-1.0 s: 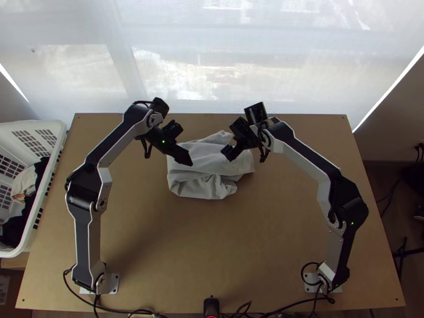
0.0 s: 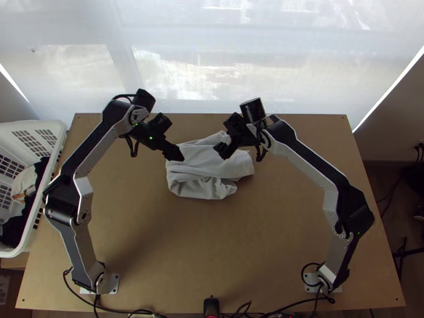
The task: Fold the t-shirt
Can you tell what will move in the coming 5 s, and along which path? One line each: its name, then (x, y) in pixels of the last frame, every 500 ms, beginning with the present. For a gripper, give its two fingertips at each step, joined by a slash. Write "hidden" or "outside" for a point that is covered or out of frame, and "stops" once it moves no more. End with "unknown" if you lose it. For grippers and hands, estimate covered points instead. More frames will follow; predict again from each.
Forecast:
light gray t-shirt: (208, 166) (208, 166) (208, 166) (226, 155) (264, 149) (303, 146) (337, 145) stops
robot's left gripper: (172, 153)/(184, 162) (143, 144)/(157, 154) (127, 147)/(142, 156) (127, 147)/(142, 156) (125, 144)/(140, 153) (120, 143)/(137, 153) (117, 144)/(135, 155) (96, 133)/(118, 142) (64, 164)/(96, 175) (74, 189)/(104, 196) (89, 194)/(115, 200)
robot's right gripper: (209, 148)/(224, 132) (190, 177)/(200, 156) (186, 185)/(194, 165) (209, 168)/(219, 152) (247, 155)/(260, 143) (290, 142)/(307, 135) (318, 139)/(336, 134) (327, 105)/(352, 101) (329, 146)/(364, 140) (322, 187)/(356, 181) (305, 195)/(334, 188)

